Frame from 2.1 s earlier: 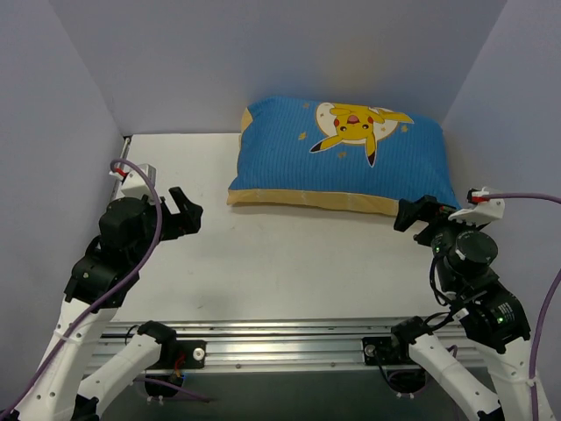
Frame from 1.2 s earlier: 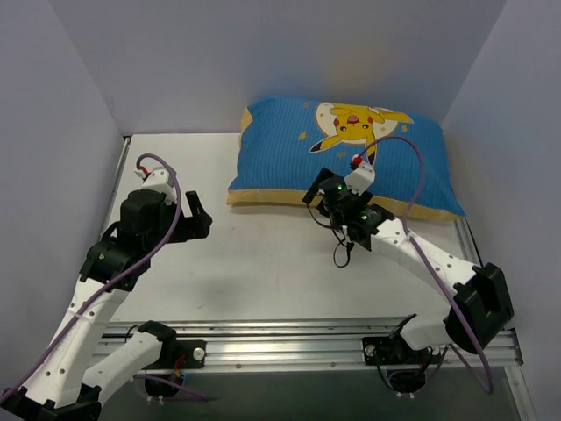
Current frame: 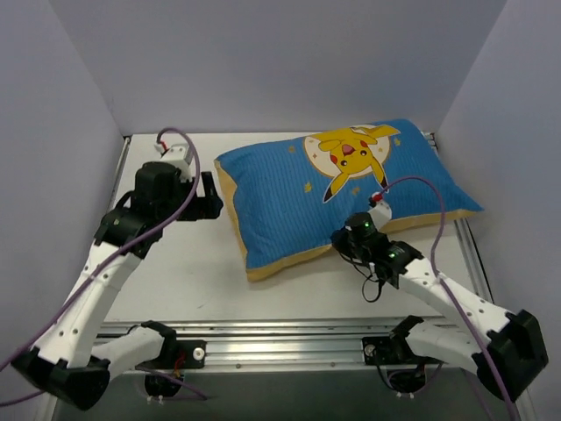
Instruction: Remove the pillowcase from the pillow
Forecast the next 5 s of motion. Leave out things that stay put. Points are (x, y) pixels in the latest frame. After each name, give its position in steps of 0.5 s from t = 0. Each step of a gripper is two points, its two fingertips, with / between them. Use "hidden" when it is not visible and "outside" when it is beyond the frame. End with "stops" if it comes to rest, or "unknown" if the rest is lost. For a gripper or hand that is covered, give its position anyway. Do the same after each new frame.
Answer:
blue Pikachu pillowcase: (334, 192) (328, 215) (301, 209) (260, 195) (259, 199) stops
robot's left gripper: (192, 204)/(222, 204) (258, 166)/(282, 167) (262, 226)/(283, 227) (246, 227)/(268, 222) (266, 221)/(293, 238) (314, 248)/(327, 276) (327, 250)/(333, 264) (329, 238)/(329, 238) (331, 200)/(331, 200) (328, 202)/(328, 202) (321, 200)/(321, 200)
robot's right gripper: (332, 237)/(334, 238) (374, 226)/(400, 249) (338, 199)/(364, 212) (269, 152)/(293, 156) (320, 158)/(348, 167) (361, 210)/(388, 226) (367, 214)/(393, 231) (367, 222)/(391, 235) (359, 246)/(372, 252) (332, 240)/(347, 251) (322, 219)/(338, 230)

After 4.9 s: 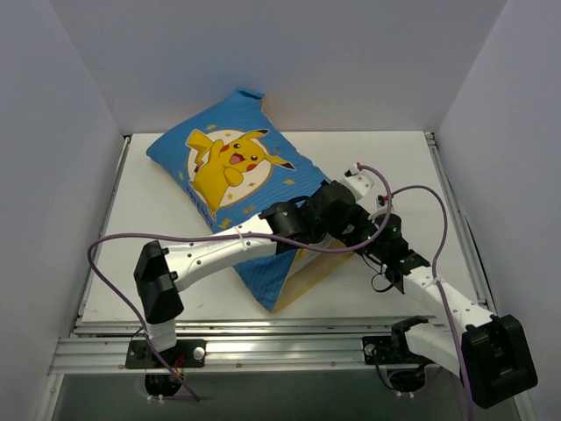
blue Pikachu pillowcase: (259, 199) (255, 197) (254, 199) (278, 215) (272, 210) (257, 196) (257, 193) (270, 187) (268, 185) stops
white pillow: (257, 196) (254, 196) (253, 197) (276, 212) (270, 208) (256, 194) (257, 192) (271, 188) (269, 186) stops
robot's left gripper: (323, 200)/(323, 200) (319, 207)/(319, 207) (307, 200)/(307, 200) (260, 171)/(260, 171) (286, 193)/(314, 211) (301, 236)/(326, 255) (300, 245)/(300, 245) (269, 239)/(269, 239) (294, 242)/(294, 242) (304, 235)/(304, 235) (305, 235)/(305, 235)
robot's right gripper: (323, 225)/(339, 236) (323, 208)/(341, 222) (327, 223)/(329, 224) (353, 225)/(355, 226) (350, 222)/(352, 224) (335, 204)/(337, 206) (334, 204)/(337, 205) (358, 196)/(360, 197) (343, 196)/(366, 209) (325, 248)/(348, 258) (317, 259)/(327, 262)

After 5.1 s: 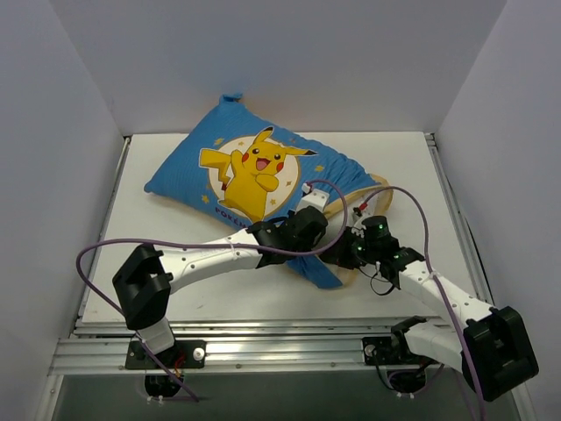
blue Pikachu pillowcase: (266, 182) (259, 175) (252, 171) (248, 169) (246, 167) (241, 161) (245, 173) (255, 179) (274, 180) (351, 193) (361, 191)
white pillow: (266, 183) (264, 176) (261, 175) (256, 171) (255, 171) (257, 173) (258, 189) (265, 198) (278, 200) (333, 200) (343, 193)
robot's left gripper: (305, 236)/(305, 236) (291, 214)/(291, 214) (267, 206)/(274, 206) (272, 227)/(301, 231) (287, 240)/(292, 240) (246, 219)/(246, 219) (227, 245)/(239, 240) (215, 243)/(241, 231) (226, 226)/(253, 222) (255, 183)/(281, 181) (226, 182)/(253, 175)
robot's right gripper: (320, 258)/(323, 259) (327, 212)/(330, 213) (325, 206)/(328, 207) (318, 196)/(320, 197) (313, 196)/(316, 197) (316, 193)/(319, 194) (304, 255)/(321, 251) (333, 193)/(361, 195) (306, 244)/(317, 242) (288, 258)/(298, 257) (279, 200)/(295, 198)

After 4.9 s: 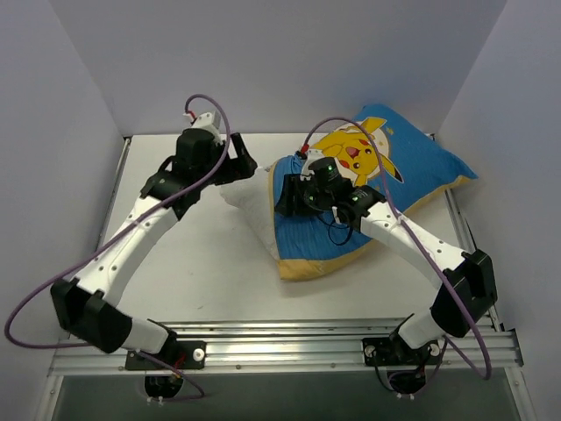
blue Pikachu pillowcase: (361, 191) (361, 191) (361, 191) (365, 189) (369, 183) (372, 179) (357, 176) (357, 173) stops
white pillow: (343, 193) (343, 193) (343, 193) (348, 190) (350, 186) (352, 183) (333, 181) (337, 175) (337, 173) (327, 176) (330, 175)
robot's left gripper: (229, 170)/(256, 164) (245, 251)/(268, 243) (260, 241)/(281, 234) (284, 236)/(284, 236) (288, 233)/(288, 233) (284, 231)/(284, 231) (255, 215)/(255, 215) (268, 201)/(268, 201) (259, 191)/(259, 191) (250, 191)/(250, 191) (253, 196)/(259, 191)
robot's right gripper: (277, 208)/(291, 206) (302, 212)/(321, 210) (307, 222)/(327, 220) (289, 246)/(312, 239) (286, 263)/(305, 258) (316, 266)/(320, 266) (324, 242)/(327, 243) (300, 238)/(302, 238) (310, 253)/(312, 253) (322, 243)/(325, 244) (310, 239)/(312, 239)

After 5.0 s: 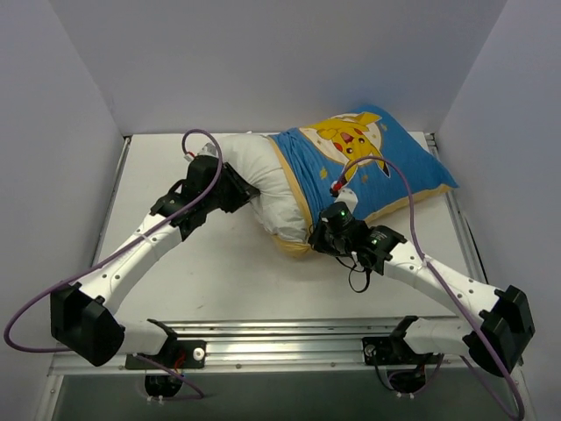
blue Pikachu pillowcase: (358, 171) (356, 173) (356, 174) (357, 174) (364, 173) (366, 172) (362, 169) (354, 178) (349, 184) (356, 183) (357, 180)
white pillow: (330, 175) (331, 180) (331, 180) (333, 179) (340, 177) (339, 178) (319, 183) (302, 208) (305, 223) (310, 226) (311, 226)
robot's left gripper: (252, 196)/(259, 191) (254, 233)/(275, 220) (270, 244)/(288, 236) (281, 238)/(281, 238) (298, 226)/(298, 226) (287, 215)/(287, 215) (267, 204)/(267, 204) (222, 261)/(225, 257) (204, 210)/(228, 199) (244, 224)/(268, 216) (260, 222)/(260, 222)
robot's right gripper: (310, 239)/(312, 239) (301, 244)/(303, 244) (296, 245)/(298, 246) (299, 249)/(301, 250) (292, 254)/(294, 254) (315, 248)/(317, 249) (337, 225)/(339, 227) (360, 227)/(363, 229) (357, 199)/(385, 205) (289, 194)/(318, 181) (277, 201)/(292, 189)

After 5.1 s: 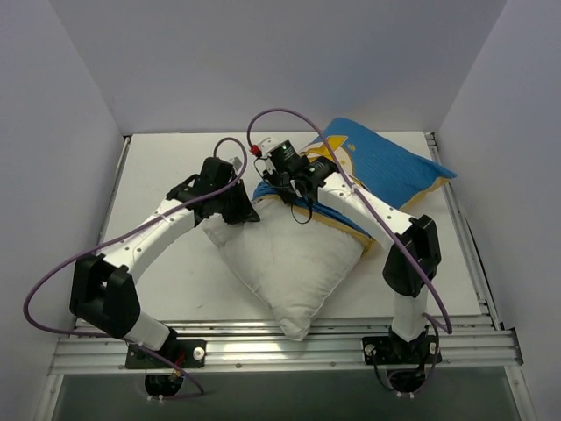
blue Pikachu pillowcase: (357, 179) (368, 193) (366, 202) (363, 203) (363, 198) (363, 194) (363, 181) (354, 175) (341, 163) (340, 172) (337, 181)
white pillow: (311, 226) (300, 227) (285, 224) (282, 219) (282, 218) (284, 213) (284, 208) (280, 208) (270, 212) (264, 226) (261, 241)
robot's left gripper: (258, 220)/(258, 220) (230, 207)/(230, 207) (209, 201)/(212, 199) (255, 204)/(282, 224) (270, 245)/(285, 270) (282, 237)/(282, 237) (288, 225)/(288, 225) (279, 220)/(279, 220) (233, 207)/(233, 207) (229, 237)/(237, 239) (240, 174)/(267, 176)
robot's right gripper: (284, 195)/(288, 191) (336, 154)/(339, 155) (327, 156)/(334, 158) (337, 149)/(369, 154) (331, 207)/(363, 208) (325, 236)/(353, 236) (314, 231)/(339, 230) (324, 215)/(327, 215) (360, 179)/(363, 180) (361, 209)/(366, 211) (356, 193)/(386, 199)

